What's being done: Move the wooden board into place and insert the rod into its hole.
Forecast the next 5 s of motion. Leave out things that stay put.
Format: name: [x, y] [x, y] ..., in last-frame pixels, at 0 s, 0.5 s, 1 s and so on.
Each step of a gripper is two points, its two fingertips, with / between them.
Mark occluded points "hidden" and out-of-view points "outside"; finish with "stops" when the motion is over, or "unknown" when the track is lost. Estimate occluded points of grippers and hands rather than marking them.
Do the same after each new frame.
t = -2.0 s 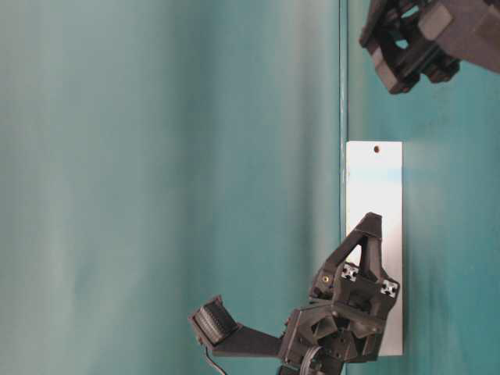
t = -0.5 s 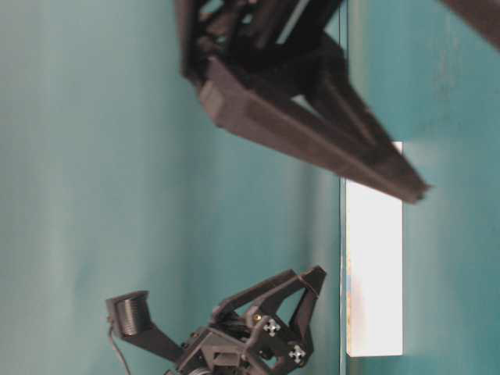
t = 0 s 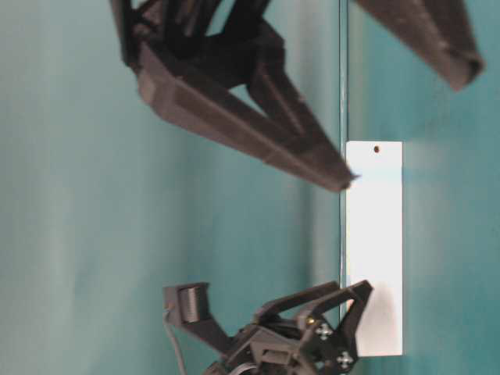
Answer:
white wooden board: [374, 248] [374, 248] [352, 233] [330, 218] [345, 161] [388, 106] [433, 70] [455, 57] [464, 54] [472, 55] [472, 56]
right gripper: [369, 284]/[337, 284] [403, 272]/[351, 279] [381, 253]/[343, 260] [360, 235]/[335, 242] [382, 179]/[363, 188] [427, 101]/[407, 113] [469, 26]/[449, 41] [493, 0]/[477, 11] [498, 0]/[493, 2] [498, 3]/[496, 3] [477, 32]/[454, 36]
left gripper: [347, 182]/[471, 73] [323, 171]/[434, 61] [296, 163]/[397, 52] [270, 155]/[361, 43] [207, 153]/[277, 41] [114, 140]/[144, 54] [19, 118]/[0, 74] [42, 88]/[6, 38] [60, 79]/[20, 7] [77, 73]/[53, 0] [94, 68]/[81, 0]

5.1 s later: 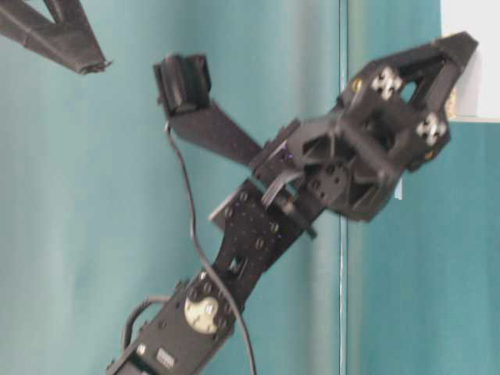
right gripper: [473, 37]/[445, 42] [487, 72]/[466, 83] [498, 105]/[486, 123] stops
left gripper: [97, 67]/[86, 0] [232, 107]/[267, 36] [367, 147]/[445, 73] [498, 230]/[498, 176] [498, 247]/[498, 200] [498, 266]/[498, 221] [498, 270]/[498, 234] [498, 273]/[498, 247] [498, 261]/[498, 247] stops

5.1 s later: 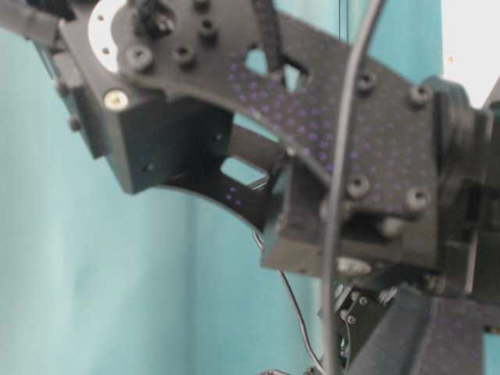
small wooden rod: hidden hidden hidden [421, 225] [257, 167] [221, 88] [244, 40] [276, 38] [341, 52] [405, 71] [427, 74]
right gripper: [498, 105]/[486, 123] [498, 105]/[486, 122] [498, 104]/[486, 121] [498, 103]/[486, 120] [498, 101]/[485, 118] [498, 85]/[477, 107] [498, 67]/[476, 91] [498, 60]/[482, 78] [498, 61]/[487, 73] stops
left gripper: [498, 258]/[498, 246] [492, 274]/[492, 256] [485, 291]/[483, 266] [409, 272]/[411, 246] [232, 200]/[242, 182] [193, 110]/[205, 99] [216, 57]/[227, 49] [249, 50]/[260, 43] [314, 65]/[326, 58] [377, 87]/[392, 77] [399, 92]/[414, 81]

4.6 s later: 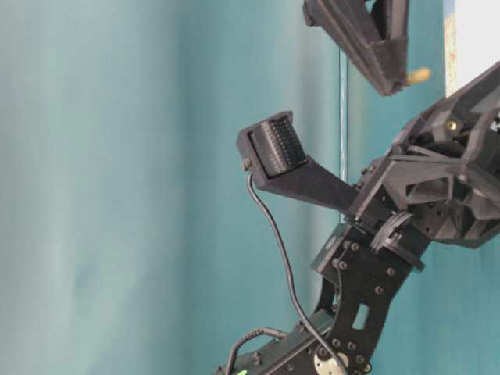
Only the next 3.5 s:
small wooden rod: [416, 77] [430, 73] [440, 69] [442, 67] [446, 63] [450, 62] [450, 62] [450, 57]
left gripper: [388, 94]/[403, 84] [403, 91]/[418, 80] [413, 88]/[428, 77] [417, 85]/[433, 74] [424, 79]/[440, 68] [432, 73]/[449, 62] [434, 73]/[450, 61] [434, 68]/[450, 55]

